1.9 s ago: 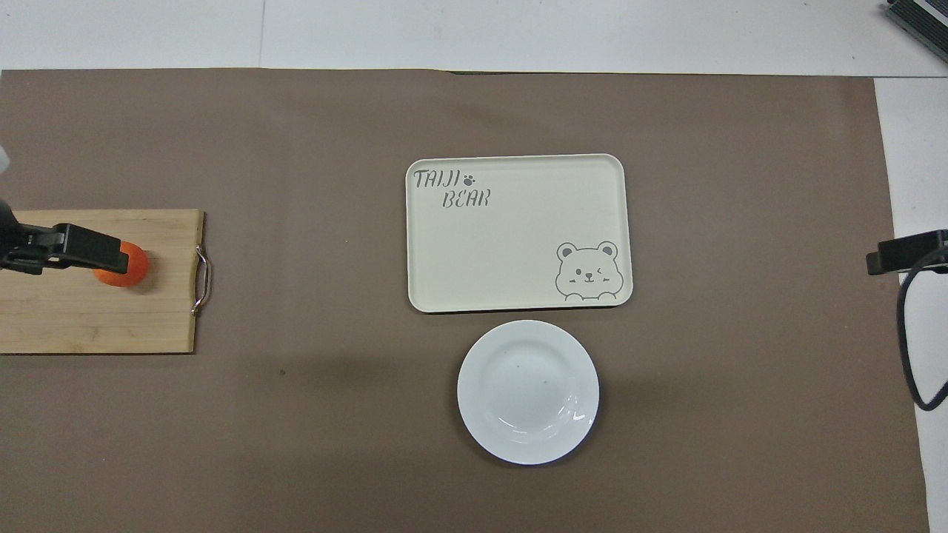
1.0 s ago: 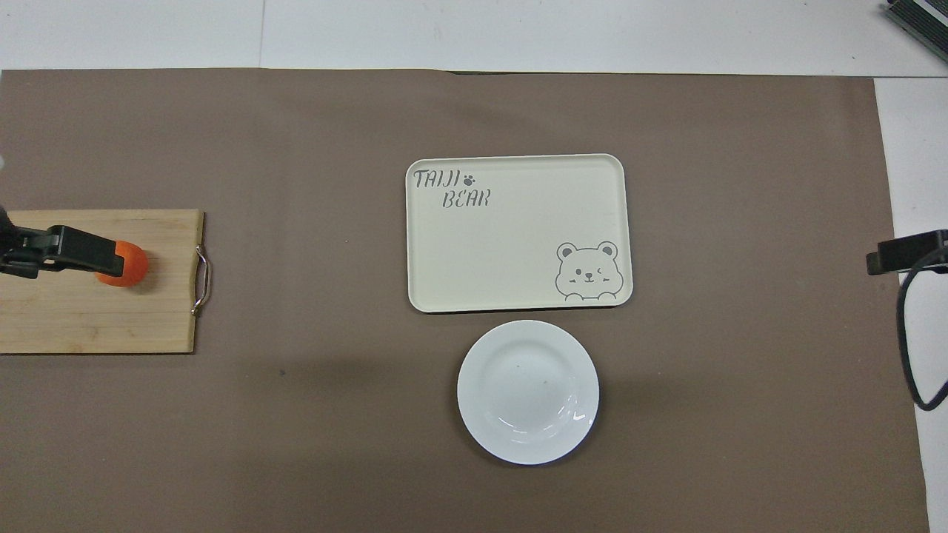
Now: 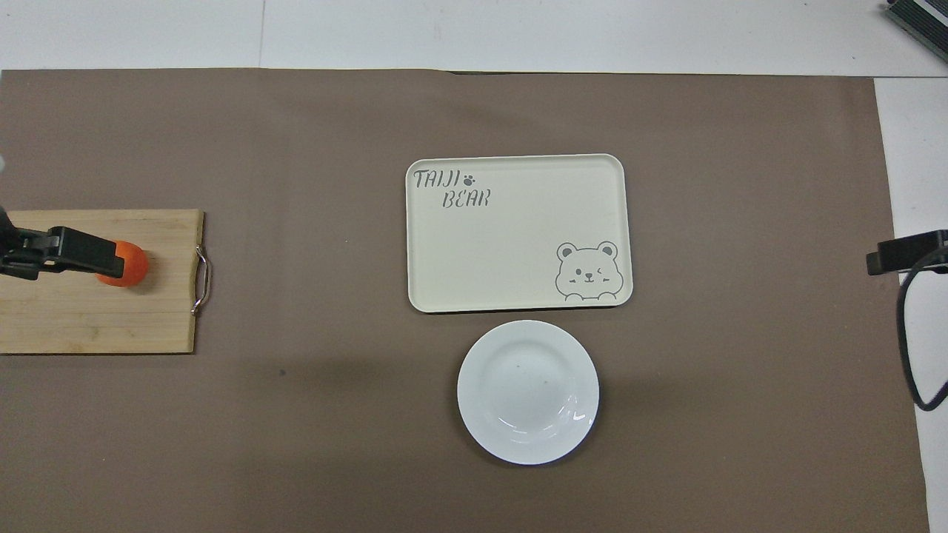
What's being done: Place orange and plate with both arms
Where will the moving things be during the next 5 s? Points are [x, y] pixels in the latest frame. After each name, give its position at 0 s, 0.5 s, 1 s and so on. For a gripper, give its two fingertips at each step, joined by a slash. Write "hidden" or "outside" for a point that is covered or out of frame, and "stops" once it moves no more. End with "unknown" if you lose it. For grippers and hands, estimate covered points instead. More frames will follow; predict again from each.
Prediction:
orange: [121, 264] [121, 264] [121, 264] [121, 264] [121, 264] [121, 264] [121, 264] [121, 265] [126, 264] [130, 257] [213, 261]
robot's left gripper: [118, 269]/[38, 271] [117, 270]/[38, 273] [117, 267]/[41, 272] [99, 267]/[29, 268] [99, 269]/[33, 268] [119, 255]/[59, 252] [142, 255]/[87, 253] [153, 259]/[100, 256] [155, 260]/[115, 258] [152, 249]/[109, 251] [242, 250]/[198, 257]

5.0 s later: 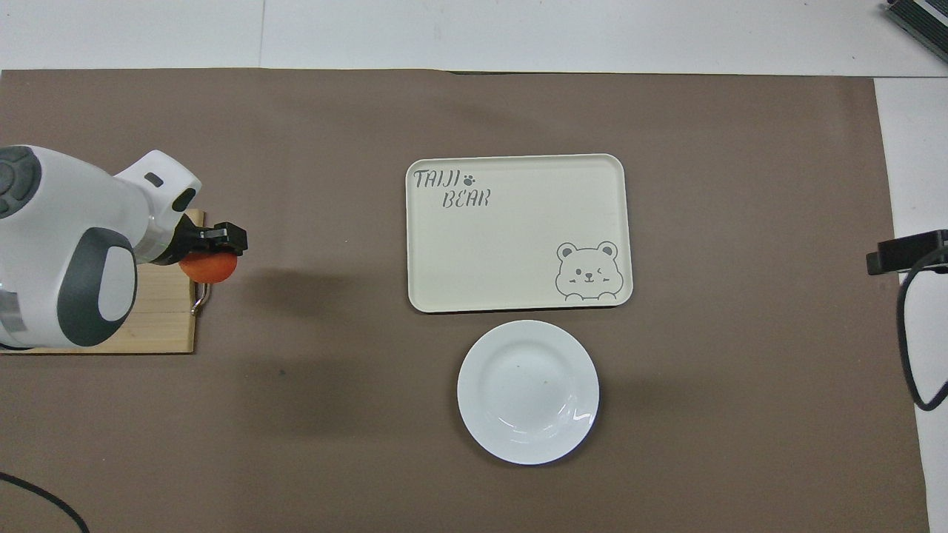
orange: [209, 261] [303, 278] [399, 327] [450, 354] hidden [523, 398] stops
robot's left gripper: [238, 250]/[194, 256] [330, 265]/[286, 274] [418, 309]/[375, 318] [502, 358]/[460, 364] [536, 387]/[494, 389] [515, 337]/[459, 348] [412, 261]/[354, 269] [307, 222]/[247, 226] [214, 227]/[148, 227] [129, 235]/[54, 229] [102, 250]/[21, 245]
robot's right gripper: outside/[866, 264] outside/[866, 264] outside/[866, 264] outside/[869, 264] [924, 273]/[845, 276] [856, 292]/[796, 288] [767, 303]/[724, 291] [686, 330]/[654, 326] [648, 355]/[624, 361] [626, 379]/[607, 387] [610, 400]/[593, 406]

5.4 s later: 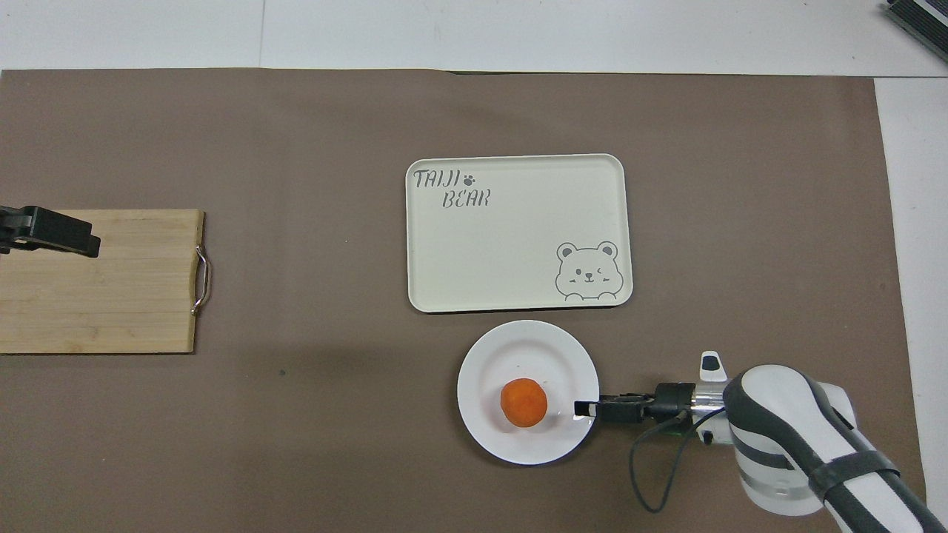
orange: [523, 403] [523, 403] [518, 410] [511, 413] [511, 394] [510, 348] [509, 278] [509, 217] [503, 213] [501, 226] [497, 236]
white plate: [527, 392] [527, 392] [526, 393] [523, 391] [521, 379] [520, 338] [521, 270] [520, 213] [515, 209] [511, 223] [507, 233]
robot's right gripper: [592, 402]/[572, 408] [589, 402]/[571, 407] [576, 404]/[574, 405] [575, 404]/[574, 404] [572, 396]/[571, 396] [572, 363]/[571, 363] [575, 295]/[575, 295] [568, 236]/[568, 235] [565, 237]/[564, 236] [556, 250]/[555, 249] [554, 258]/[552, 256]

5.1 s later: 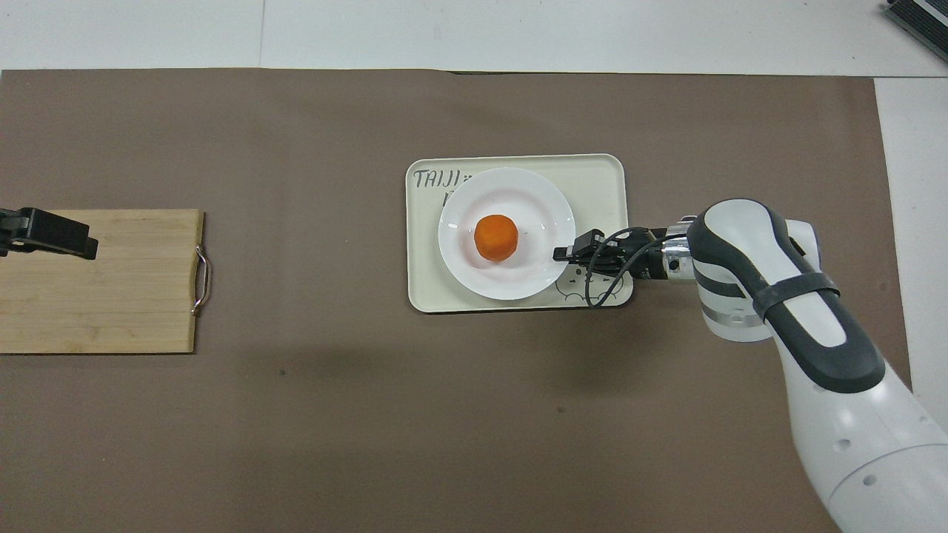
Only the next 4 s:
robot's right gripper: [554, 258]/[552, 256] [580, 259]/[562, 248] [636, 248]/[601, 235] [724, 255]/[681, 241] [820, 269]/[761, 263] [898, 253]/[826, 250] outside/[875, 248] outside/[870, 251] [944, 254]/[860, 255]

